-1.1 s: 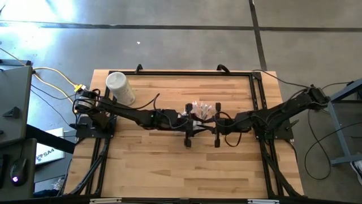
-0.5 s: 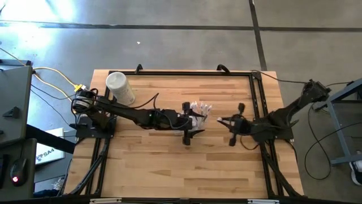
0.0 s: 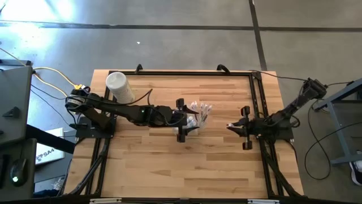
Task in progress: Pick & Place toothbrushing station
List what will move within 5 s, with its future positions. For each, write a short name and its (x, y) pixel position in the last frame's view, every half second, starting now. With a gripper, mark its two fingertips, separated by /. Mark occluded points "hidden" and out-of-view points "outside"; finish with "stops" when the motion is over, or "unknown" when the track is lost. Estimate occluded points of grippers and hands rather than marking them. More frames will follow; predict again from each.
wrapped white toothbrush: (230, 125) (222, 122) (211, 117) (203, 117) (199, 115) (193, 117) (185, 117) (178, 118) stops
robot's left gripper: (199, 114)/(200, 127) (199, 113)/(199, 126) (197, 114)/(198, 127) (197, 115)/(198, 128) (196, 116)/(197, 129) (196, 116)/(196, 129) (194, 118)/(195, 130) (183, 108)/(186, 120) (164, 102)/(168, 111) (155, 109)/(156, 109) (144, 110)/(144, 110)
robot's right gripper: (225, 127)/(225, 126) (222, 125)/(221, 124) (209, 118)/(209, 118) (202, 120)/(202, 119) (199, 115)/(199, 115) (196, 119)/(196, 118) (197, 122)/(196, 116) (204, 117)/(205, 107) (222, 115)/(222, 106) (228, 109)/(228, 109) (231, 116)/(231, 116)

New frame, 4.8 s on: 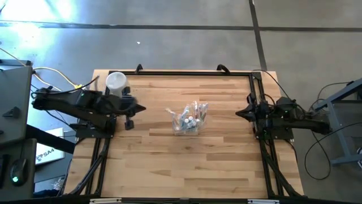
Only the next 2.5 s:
robot's left gripper: (147, 107)/(147, 107) (141, 116)/(141, 117) (142, 119)/(142, 119) stops
robot's right gripper: (235, 112)/(235, 112) (228, 119)/(228, 119) (228, 122)/(228, 122) (235, 119)/(235, 119) (232, 132)/(232, 132) (228, 130)/(228, 130)

